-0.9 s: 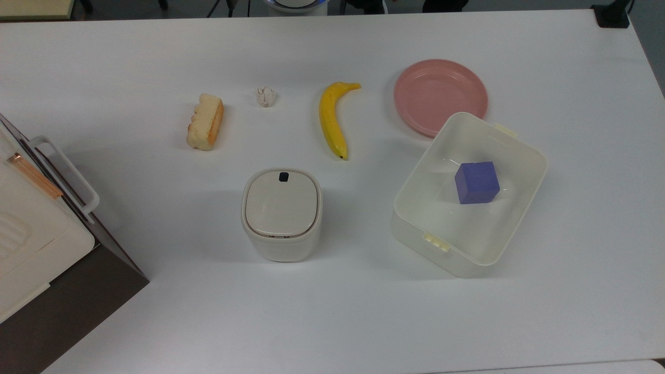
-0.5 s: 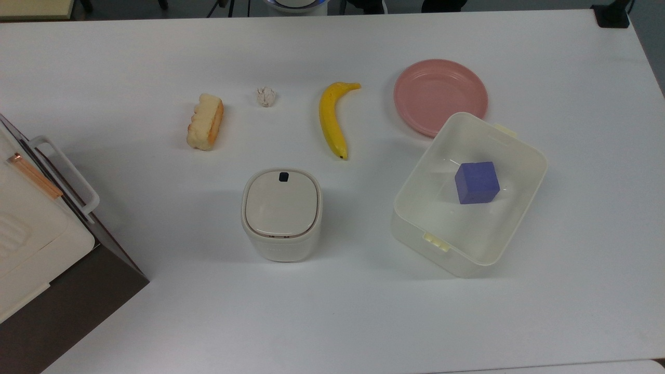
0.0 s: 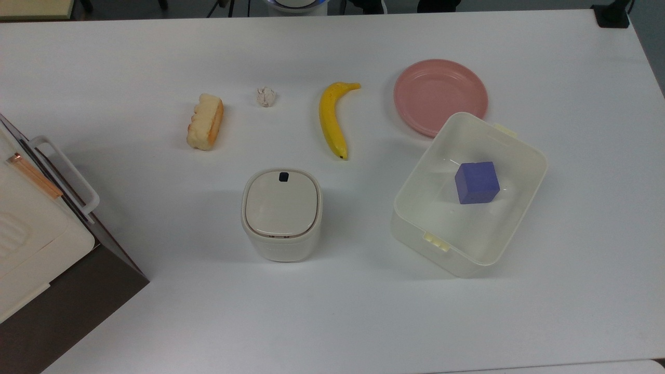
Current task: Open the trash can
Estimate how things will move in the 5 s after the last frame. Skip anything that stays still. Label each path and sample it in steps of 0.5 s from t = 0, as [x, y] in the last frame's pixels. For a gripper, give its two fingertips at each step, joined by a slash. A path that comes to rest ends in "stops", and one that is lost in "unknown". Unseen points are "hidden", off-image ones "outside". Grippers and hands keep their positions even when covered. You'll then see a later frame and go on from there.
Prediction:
gripper: outside/[225, 6] outside/[219, 5] outside/[219, 0] outside outside outside outside/[208, 4] [204, 52]/[204, 52] [231, 112]/[232, 112] [254, 166]/[254, 166] [272, 187]/[273, 187]

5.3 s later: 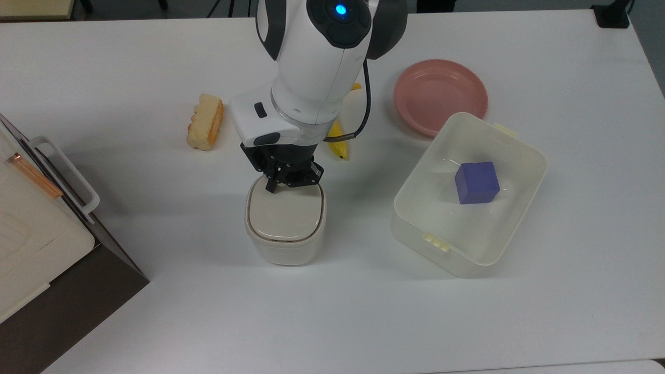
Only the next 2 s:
gripper: [272, 187]/[273, 187] [224, 131]/[224, 132] [178, 38]/[178, 38] outside [185, 6]/[187, 6]

